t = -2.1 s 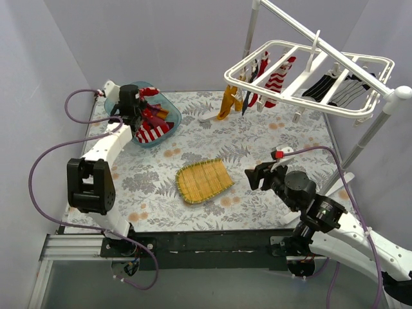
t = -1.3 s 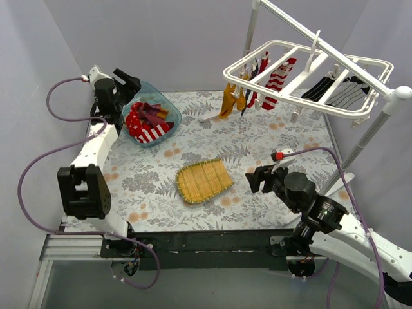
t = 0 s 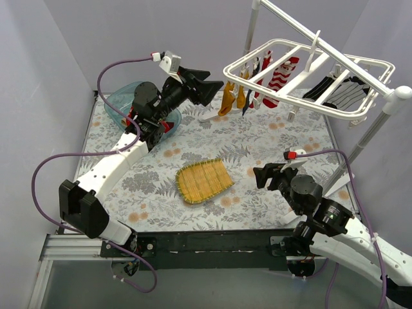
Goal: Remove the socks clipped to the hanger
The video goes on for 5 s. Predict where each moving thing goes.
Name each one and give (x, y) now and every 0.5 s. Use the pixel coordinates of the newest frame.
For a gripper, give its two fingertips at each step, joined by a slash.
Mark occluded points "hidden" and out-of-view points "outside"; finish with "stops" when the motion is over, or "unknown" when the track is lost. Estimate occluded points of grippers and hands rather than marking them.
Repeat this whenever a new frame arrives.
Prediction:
white clip hanger: (310, 79) (310, 79) (310, 79) (310, 79) (311, 79) (316, 80) (321, 81) stops
mustard yellow sock: (227, 100) (229, 99) (231, 98) (233, 99) (235, 100) (239, 109) (245, 120) (247, 124) stops
second mustard yellow sock: (241, 92) (242, 92) (242, 91) (242, 92) (242, 93) (245, 97) (248, 102) stops
dark navy sock: (251, 88) (251, 87) (252, 87) (252, 87) (251, 89) (253, 92) (255, 96) stops
red-and-white striped sock: (279, 82) (279, 83) (280, 83) (279, 82) (278, 82) (278, 82) (280, 82) (270, 81) (274, 81) stops
black pinstriped sock: (319, 89) (319, 89) (320, 90) (320, 89) (320, 88) (323, 87) (326, 85) (319, 83) (325, 84) (322, 83) (328, 82)
white sock with black stripes: (347, 93) (347, 93) (346, 93) (347, 93) (349, 91) (351, 88) (352, 84) (347, 82) (353, 81) (350, 81) (354, 80)
robot's left gripper: (210, 73)/(223, 81) (221, 83)/(231, 93) (231, 88)/(242, 97) (238, 88)/(246, 93) (245, 91)/(248, 93) (255, 101)/(258, 104) (262, 114)/(266, 118) stops
robot's right gripper: (254, 168)/(272, 164) (253, 168)/(270, 164) (252, 169)/(270, 165) (252, 168)/(270, 165) (253, 168)/(271, 164) (256, 163)/(274, 160) (261, 154)/(279, 150) (269, 146)/(285, 141) (274, 131)/(293, 128) (269, 120)/(289, 119) (280, 118)/(284, 118)

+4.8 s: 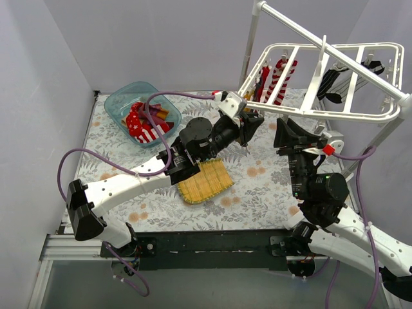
mustard yellow sock: (247, 124) (246, 123) (245, 120) (244, 120) (243, 122) (242, 123) (243, 122) (244, 120) (244, 120) (243, 119) (241, 116)
dark navy sock: (256, 97) (257, 96) (258, 95) (258, 95) (257, 96) (257, 96) (257, 95) (258, 94) (259, 94) (259, 93) (259, 90)
red Christmas sock: (261, 84) (262, 84) (265, 84) (264, 84) (264, 84) (264, 85) (263, 85) (264, 83) (266, 82) (266, 81) (266, 75)
red-and-white striped sock: (280, 82) (274, 80) (282, 79) (276, 78) (277, 78) (281, 78) (278, 77) (280, 77) (283, 77) (280, 76) (281, 72)
black pinstriped sock: (327, 84) (329, 79) (330, 77) (326, 76) (331, 78) (332, 77) (327, 75) (329, 75) (333, 76) (332, 76) (330, 76)
white sock with black stripes: (353, 82) (355, 78) (357, 73) (356, 74) (360, 73) (360, 72) (357, 71) (360, 70) (364, 70) (363, 71) (359, 76)
robot's left gripper: (260, 115)/(264, 118) (259, 118)/(263, 121) (246, 114)/(254, 122) (222, 57)/(234, 59) (236, 70)/(244, 71) (250, 75)/(256, 76) (251, 80)/(258, 82) (246, 80)/(254, 83) (247, 87)/(255, 89) (253, 91)/(258, 92) (252, 86)/(255, 86)
robot's right gripper: (278, 117)/(286, 117) (285, 121)/(288, 121) (284, 125)/(287, 125) (285, 125)/(288, 125) (285, 125)/(289, 125) (285, 125)/(288, 125) (285, 125)/(288, 125) (284, 126)/(288, 126) stops

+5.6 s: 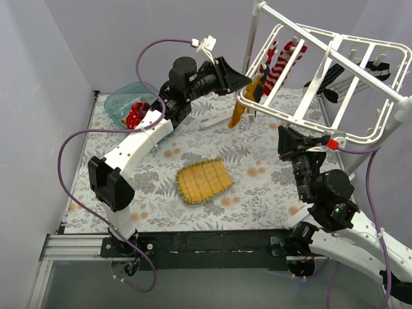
white clip hanger: (324, 83) (318, 79) (314, 76) (317, 75) (325, 76) (329, 77) (330, 79) (332, 81) stops
mustard yellow sock: (238, 111) (238, 115) (234, 117) (242, 121) (252, 130) (249, 133) (248, 138) (255, 144) (256, 147) (263, 149) (266, 150)
second mustard yellow sock: (250, 95) (246, 95) (243, 97) (248, 99) (257, 105) (252, 112) (252, 119) (255, 125) (255, 126) (258, 126) (259, 126)
dark navy sock: (259, 86) (254, 86) (247, 93) (251, 87) (257, 88) (255, 89) (254, 93) (249, 100) (249, 103) (250, 110) (249, 113)
red Christmas sock: (266, 69) (260, 71) (256, 71) (255, 69) (259, 69) (257, 68) (254, 72) (251, 78) (250, 82) (247, 91) (248, 95)
red-and-white striped sock: (281, 68) (281, 68) (267, 66) (271, 65) (275, 63) (274, 64) (274, 69) (271, 72) (269, 75) (261, 82) (264, 84)
black pinstriped sock: (327, 77) (329, 75) (320, 72) (323, 68) (328, 68) (322, 71) (319, 74) (317, 74) (313, 73) (309, 72) (313, 77)
white sock with black stripes: (355, 81) (355, 74) (350, 74) (351, 67) (360, 64) (359, 64) (352, 66) (351, 63) (346, 63) (337, 62) (340, 66)
robot's left gripper: (246, 79)/(250, 79) (240, 77)/(244, 76) (238, 80)/(242, 79) (245, 83)/(249, 83) (256, 91)/(260, 91) (259, 98)/(263, 98) (259, 102)/(263, 102) (263, 111)/(267, 111) (263, 112)/(268, 112) (257, 116)/(267, 120) (249, 127)/(259, 135)
robot's right gripper: (282, 125)/(285, 125) (281, 123)/(284, 123) (282, 122)/(286, 122) (289, 123)/(293, 123) (281, 130)/(301, 130) (271, 145)/(293, 140) (270, 140)/(293, 137) (272, 135)/(290, 132) (286, 134)/(292, 134) (295, 131)/(300, 131) (300, 131)/(306, 131)

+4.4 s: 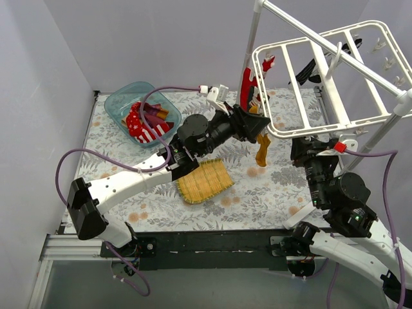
mustard yellow sock: (263, 149) (266, 150) (263, 150) (266, 151) (266, 152) (268, 153) (268, 154) (268, 154) (270, 156) (272, 158) (271, 161)
second mustard yellow sock: (258, 126) (259, 126) (258, 126) (259, 127) (259, 127) (260, 131) (260, 132) (260, 133) (261, 133) (258, 132) (258, 132)
dark navy sock: (250, 109) (248, 113) (250, 115) (251, 116) (251, 117) (253, 121) (252, 123) stops
red Christmas sock: (247, 90) (248, 95) (247, 97) (247, 97) (247, 97) (248, 104) (247, 105) stops
red-and-white striped sock: (261, 81) (264, 84) (263, 86) (262, 86) (262, 85) (264, 92) (263, 95) (259, 100) stops
black pinstriped sock: (308, 71) (314, 77) (307, 75) (309, 75) (311, 77) (307, 78) (306, 81) (300, 84) stops
white sock with black stripes: (336, 62) (341, 66) (334, 65) (334, 65) (338, 65) (333, 66) (330, 68) (321, 74) stops
robot's left gripper: (259, 115)/(269, 118) (248, 123)/(259, 130) (260, 143)/(269, 153) (273, 150)/(282, 158) (279, 150)/(281, 151) (280, 153)/(281, 154) (277, 154)/(279, 155) (275, 154)/(276, 155) (271, 151)/(272, 152) (268, 151)/(270, 152) (264, 146)/(269, 150)
robot's right gripper: (294, 131)/(300, 131) (300, 131)/(305, 131) (301, 132)/(306, 132) (301, 132)/(306, 132) (301, 134)/(307, 134) (303, 136)/(310, 137) (298, 141)/(310, 142) (282, 156)/(301, 154) (263, 163)/(283, 157) (263, 157)/(274, 154) (267, 158)/(267, 158)

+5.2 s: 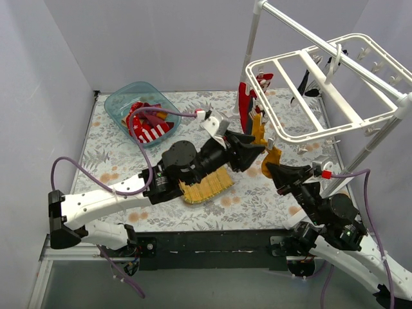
mustard yellow sock: (271, 162) (269, 166) (268, 168) (268, 168) (268, 168) (268, 168) (268, 168) (269, 169) (269, 171) (267, 172) (263, 172)
robot's left gripper: (254, 136)/(264, 144) (244, 126)/(248, 135) (258, 131)/(258, 140) (274, 134)/(274, 143) (280, 137)/(281, 145) (282, 136)/(283, 142) (282, 136)/(283, 139) (283, 135)/(283, 139) (281, 133)/(284, 143) (268, 141)/(273, 155) (265, 147)/(269, 157)
robot's right gripper: (267, 162)/(267, 162) (264, 171)/(264, 171) (262, 174)/(262, 174) (261, 174)/(261, 174) (261, 174)/(261, 174) (261, 174)/(261, 174) (262, 173)/(262, 173) (265, 176)/(265, 176) (264, 176)/(264, 176) (263, 176)/(263, 176) (257, 177)/(257, 177)

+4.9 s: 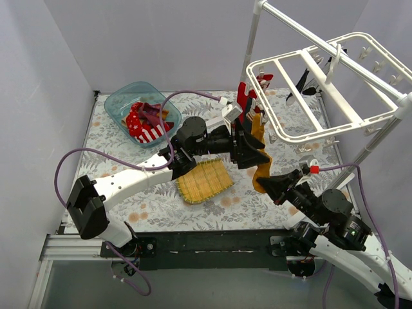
mustard yellow sock: (263, 173) (262, 172) (260, 162) (221, 146) (182, 129) (153, 119) (149, 121) stops
robot's left gripper: (265, 146)/(270, 158) (265, 154)/(267, 157) (259, 144)/(260, 144) (204, 120)/(206, 120) (154, 98)/(155, 97) (141, 119)/(149, 109) (134, 109)/(148, 94) (139, 100)/(154, 86) (172, 108)/(188, 97) (176, 107)/(191, 98) (180, 110)/(195, 102)
robot's right gripper: (257, 177)/(257, 177) (257, 177)/(257, 177) (253, 179)/(264, 171) (262, 173)/(276, 168) (262, 173)/(276, 168) (264, 174)/(277, 169) (264, 174)/(277, 169) (263, 168)/(278, 162) (256, 158)/(277, 152) (252, 150)/(275, 143) (251, 140)/(273, 134)

